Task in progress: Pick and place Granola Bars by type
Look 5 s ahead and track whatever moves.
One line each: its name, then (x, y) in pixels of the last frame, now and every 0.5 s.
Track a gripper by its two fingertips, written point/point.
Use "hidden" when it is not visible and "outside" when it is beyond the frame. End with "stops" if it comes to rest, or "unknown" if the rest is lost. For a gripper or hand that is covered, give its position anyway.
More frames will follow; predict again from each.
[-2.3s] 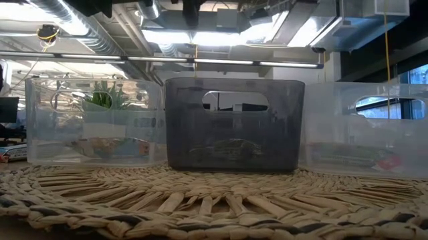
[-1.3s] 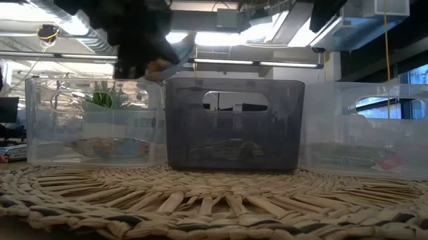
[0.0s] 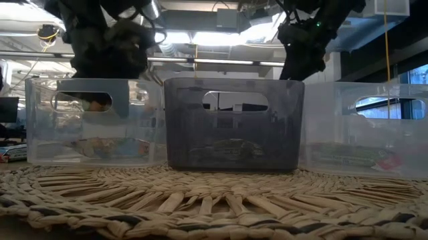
light blue granola bar: (99, 111) (102, 128) (114, 126) (122, 125) (128, 139) (132, 148) stops
robot's left gripper: (118, 123)/(124, 118) (117, 134)/(125, 130) (127, 132)/(135, 127) (129, 131)/(140, 125) (165, 92)/(179, 73) (175, 55)/(185, 35) (176, 51)/(186, 30) stops
robot's right gripper: (280, 82)/(288, 88) (308, 111)/(318, 111) (317, 126)/(329, 125) (315, 125)/(328, 123) (311, 124)/(323, 123) (322, 140)/(334, 138) (324, 149)/(334, 146) (329, 155)/(337, 153) (331, 156)/(335, 154) (334, 155)/(336, 154) (309, 147)/(312, 147)

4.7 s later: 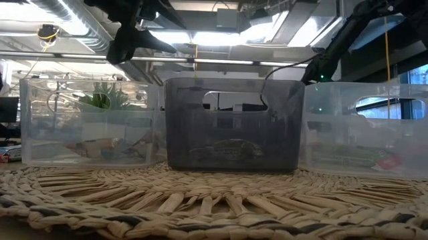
dark granola bar: hidden hidden (245, 53) hidden hidden (221, 2) (223, 3) (223, 6) (216, 22) (206, 36) (226, 51)
robot's left gripper: (176, 52)/(186, 30) (177, 52)/(186, 32) (192, 56)/(202, 41) (225, 1)/outside outside outside outside outside (226, 8)/(227, 3) (211, 36)/(213, 31) (241, 53)/(244, 50)
robot's right gripper: (326, 154)/(329, 153) (295, 138)/(298, 139) (239, 68)/(240, 73) outside outside outside outside outside outside (287, 32)/(288, 43) (302, 44)/(296, 47)

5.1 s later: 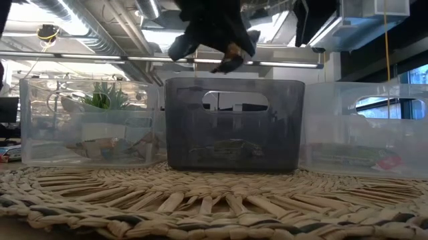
dark granola bar: (234, 55) (232, 113) (234, 113) (254, 146) (257, 152) stops
robot's left gripper: (244, 60)/(248, 57) (241, 117)/(246, 115) (242, 117)/(249, 114) (238, 118)/(251, 112) (169, 71)/(183, 65) (33, 39)/(48, 41) outside outside outside outside outside
robot's right gripper: (304, 45)/(298, 47) (311, 46)/(303, 48) (309, 46)/(301, 48) (306, 45)/(299, 48) (306, 45)/(298, 48) (293, 41)/(285, 44) (279, 35)/(274, 38) (271, 31)/(269, 36) (267, 29)/(265, 34) (267, 29)/(265, 34) (264, 26)/(263, 32)

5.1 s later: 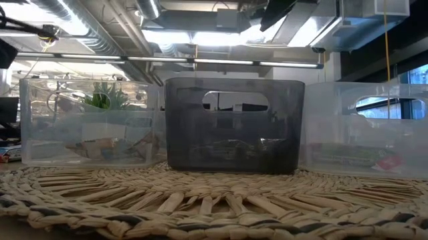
red granola bar: hidden hidden hidden (5, 99) (104, 9) hidden hidden hidden hidden hidden (308, 49)
robot's left gripper: outside outside outside outside (122, 1)/outside outside outside outside outside outside outside
robot's right gripper: (263, 26)/(262, 32) (263, 26)/(262, 32) (263, 26)/(262, 32) (251, 9)/(249, 21) outside/(222, 1) outside outside outside outside (221, 15)/(223, 24) (310, 56)/(314, 61)

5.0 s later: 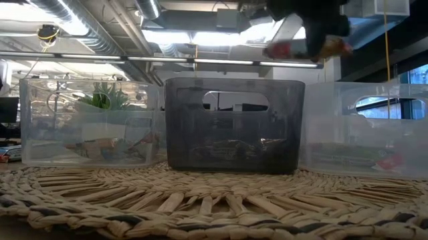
red granola bar: (308, 49) (346, 110) (350, 110) (353, 135) (354, 150) stops
robot's left gripper: outside outside outside outside (171, 9)/outside (179, 63)/(182, 58) (180, 105)/(181, 106) (174, 143)/(170, 145) (166, 154)/(164, 155) (167, 144)/(167, 145) (197, 62)/(196, 59)
robot's right gripper: (310, 56)/(314, 61) (332, 119)/(338, 121) (339, 122)/(345, 124) (337, 121)/(347, 124) (332, 72)/(343, 80) (303, 51)/(313, 59) (294, 65)/(302, 70) (294, 68)/(302, 72) (294, 68)/(302, 72) (279, 58)/(285, 62) (247, 0)/(249, 7)

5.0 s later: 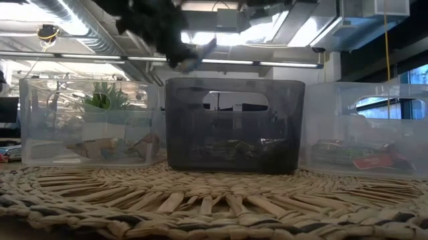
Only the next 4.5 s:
red granola bar: (198, 56) (206, 1) hidden hidden hidden hidden hidden (294, 31) (334, 91) (333, 93)
robot's left gripper: (197, 62)/(196, 59) outside outside outside outside outside outside (196, 29)/(200, 23) (154, 69)/(161, 63) (92, 81)/(104, 79)
robot's right gripper: (247, 0)/(249, 7) outside outside outside outside outside outside (281, 30)/(284, 37) (312, 87)/(319, 93) (313, 94)/(319, 100)

